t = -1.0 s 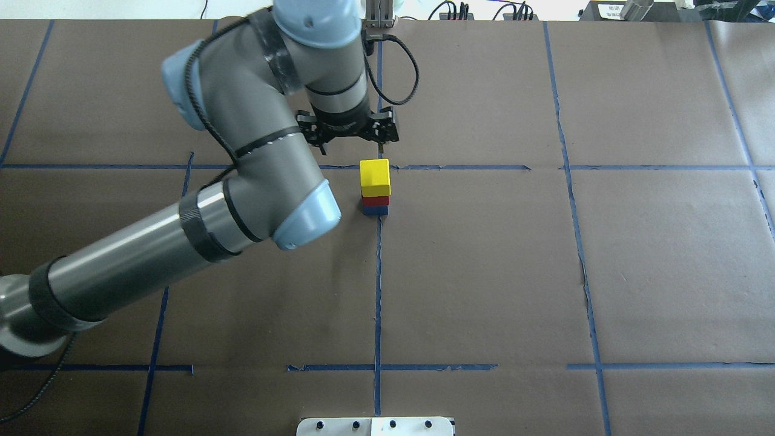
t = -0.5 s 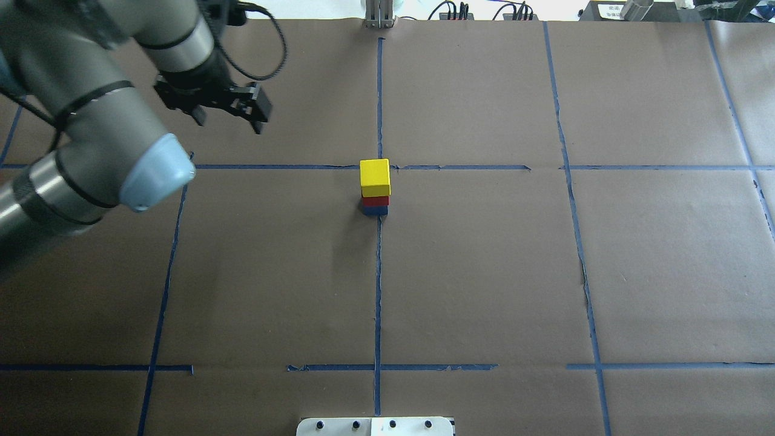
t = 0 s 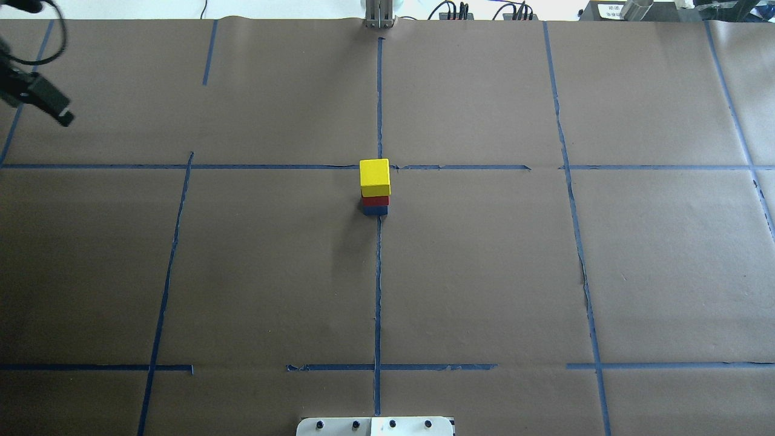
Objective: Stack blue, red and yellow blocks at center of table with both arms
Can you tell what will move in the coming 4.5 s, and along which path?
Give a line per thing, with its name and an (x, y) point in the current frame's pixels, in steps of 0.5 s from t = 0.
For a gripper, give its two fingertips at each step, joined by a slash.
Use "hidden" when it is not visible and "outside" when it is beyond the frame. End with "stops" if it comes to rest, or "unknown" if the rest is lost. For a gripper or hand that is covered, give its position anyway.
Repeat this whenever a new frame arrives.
robot's left gripper: outside/(40, 129) outside outside outside outside stops

